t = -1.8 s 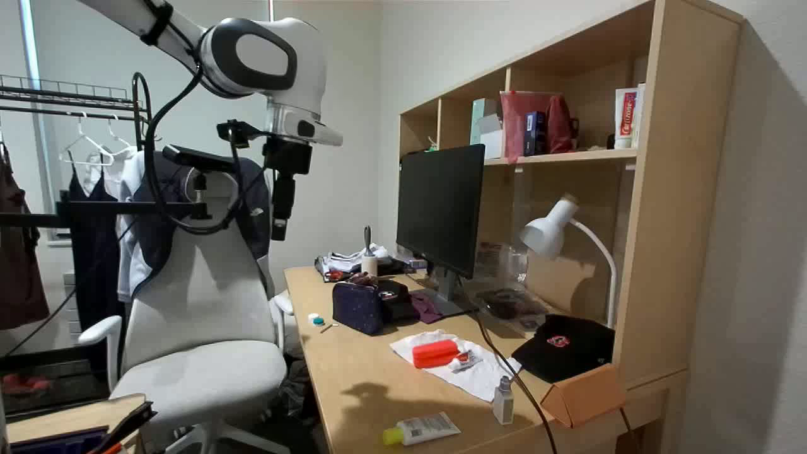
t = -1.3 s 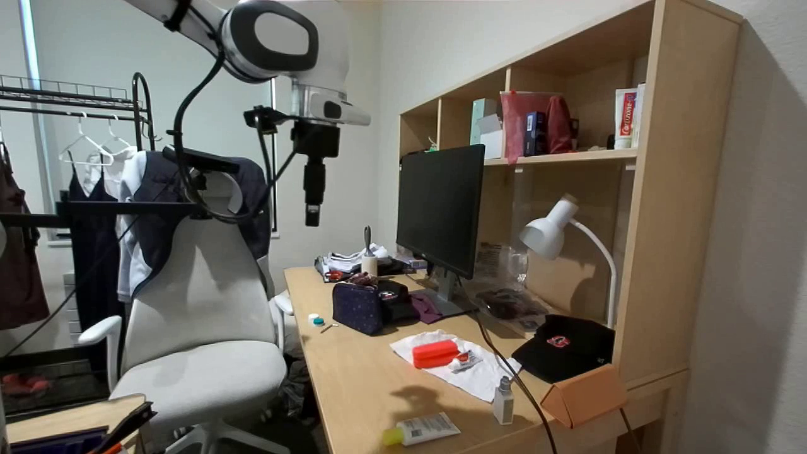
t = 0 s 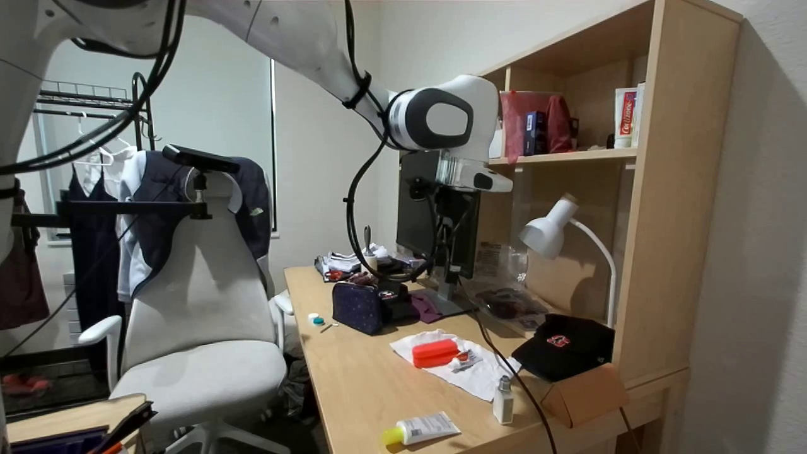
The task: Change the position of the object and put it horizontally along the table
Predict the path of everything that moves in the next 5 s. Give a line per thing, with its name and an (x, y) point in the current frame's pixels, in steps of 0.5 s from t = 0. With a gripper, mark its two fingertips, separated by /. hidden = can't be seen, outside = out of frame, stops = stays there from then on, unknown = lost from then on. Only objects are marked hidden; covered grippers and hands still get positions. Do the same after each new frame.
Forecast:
gripper: (450, 283)/(440, 267) (483, 296)/(467, 278) (512, 360)/(485, 332) (513, 381)/(487, 350) (524, 373)/(495, 344) (545, 383)/(513, 354) (566, 395)/(533, 366) (575, 399)/(544, 370) (569, 410)/(540, 380) (571, 411)/(551, 391) (568, 403)/(553, 389)

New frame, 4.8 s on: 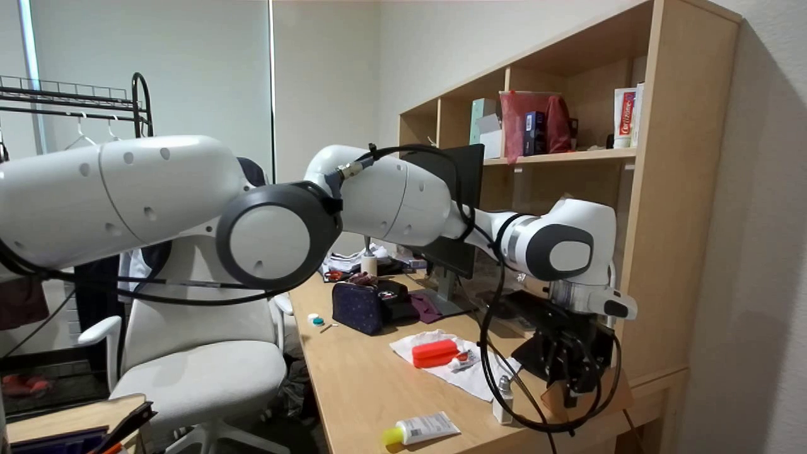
gripper: (570, 406)/(554, 391) (565, 386)/(550, 373) (575, 347)/(559, 336) (565, 352)/(539, 329) (558, 369)/(530, 342) (554, 393)/(526, 364) (548, 399)/(521, 370) (554, 400)/(523, 378) (548, 409)/(527, 395) (547, 411)/(526, 396) (554, 408)/(523, 386)

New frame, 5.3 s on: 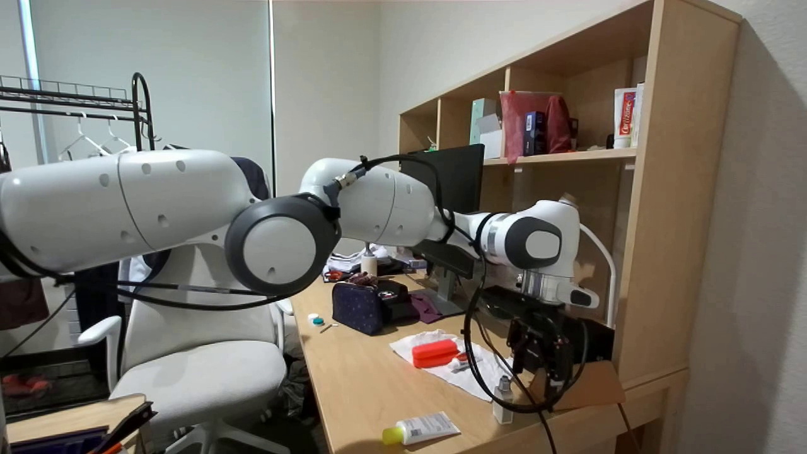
orange glasses case: (577, 386) (577, 386) (577, 386) (578, 385) (577, 380) (557, 358) (536, 335) (519, 318) (508, 309) (498, 301) (501, 294)
gripper: (549, 397)/(520, 375) (554, 387)/(525, 364) (556, 389)/(531, 370) (551, 387)/(540, 377) (550, 379)/(543, 374) (552, 341)/(547, 337) (533, 319)/(528, 315) (494, 320)/(487, 316) (487, 304)/(479, 300) (487, 297)/(479, 294) (493, 294)/(484, 292)

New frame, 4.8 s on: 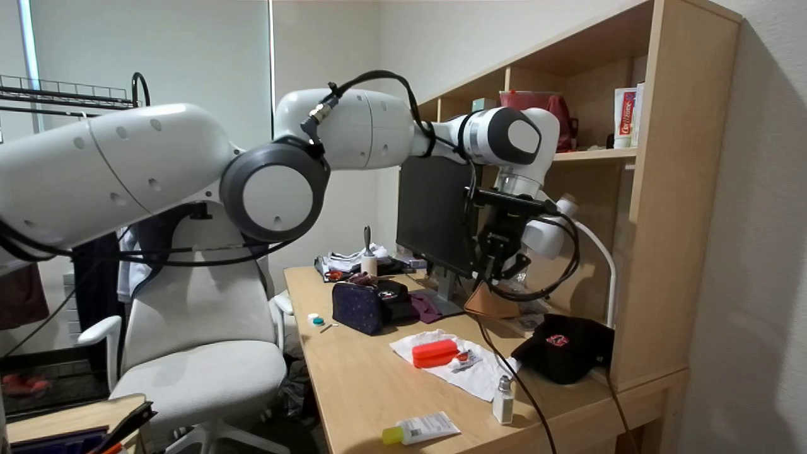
orange glasses case: (492, 296) (515, 290) (539, 283) (529, 288) (514, 294) (499, 300) (490, 287) (486, 289) (483, 296) stops
gripper: (485, 297)/(477, 294) (512, 291)/(504, 288) (538, 284)/(528, 283) (533, 284)/(525, 283) (504, 298)/(497, 298) (512, 302)/(506, 302) (503, 281)/(498, 282) (503, 287)/(498, 288) (496, 309)/(490, 310) (499, 296)/(494, 297) (509, 289)/(504, 291)

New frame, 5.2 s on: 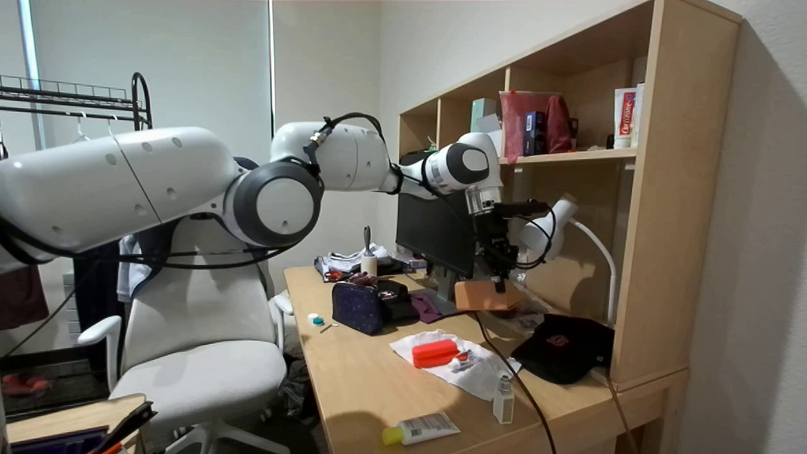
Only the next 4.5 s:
orange glasses case: (488, 295) (505, 310) (512, 326) (519, 341) (526, 352) (518, 348) (509, 351) (505, 358) stops
gripper: (507, 291)/(503, 292) (520, 311)/(514, 312) (546, 340)/(539, 341) (542, 363)/(535, 364) (544, 366)/(537, 367) (541, 357)/(535, 359) (531, 359)/(526, 361) (527, 366)/(511, 367) (546, 333)/(510, 335) (580, 301)/(530, 298)

